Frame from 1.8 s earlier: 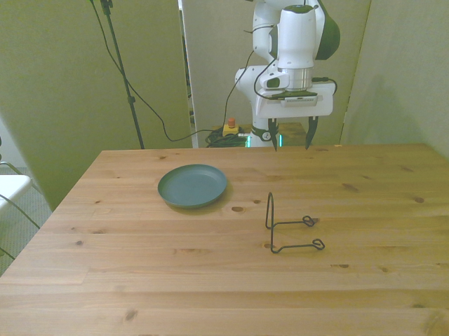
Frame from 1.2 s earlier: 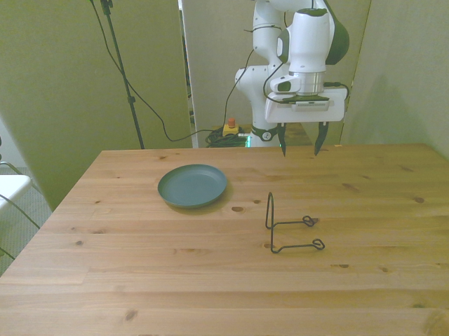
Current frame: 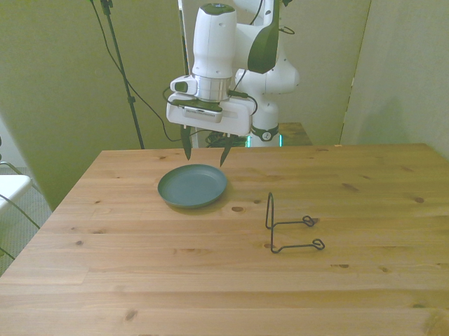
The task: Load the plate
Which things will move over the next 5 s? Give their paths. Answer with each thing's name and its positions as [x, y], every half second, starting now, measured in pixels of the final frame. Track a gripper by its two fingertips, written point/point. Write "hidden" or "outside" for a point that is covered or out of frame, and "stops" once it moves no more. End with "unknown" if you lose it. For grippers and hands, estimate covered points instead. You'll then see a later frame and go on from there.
robot gripper: [189, 160]/[220, 167] [136, 152]/[166, 161] [128, 158]/[154, 158] [140, 170]/[166, 167] [152, 183]/[177, 175] [158, 188]/[182, 180] [159, 189]/[183, 181] [159, 190]/[184, 183] [161, 191]/[184, 185] [164, 189]/[177, 186] [168, 189]/[174, 188]

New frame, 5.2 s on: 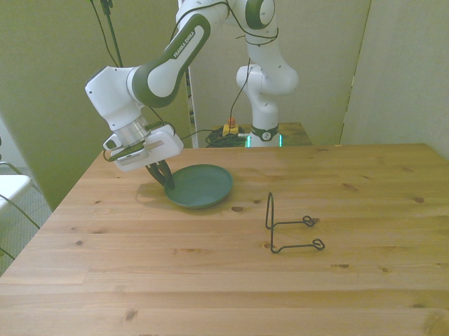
green plate: [199, 186] [201, 186] [223, 168] [245, 150] [280, 146] [291, 154] [287, 171] [285, 186] [287, 197] [289, 209] [290, 209]
robot gripper: [169, 189]/[173, 188] [173, 186]/[176, 186] [191, 165]/[194, 164] [210, 144]/[212, 142] [244, 131]/[247, 130] [259, 132]/[262, 130] [261, 141]/[265, 140] [264, 151]/[267, 149] [267, 163]/[271, 161] [271, 174]/[274, 173] [267, 173]/[275, 174]

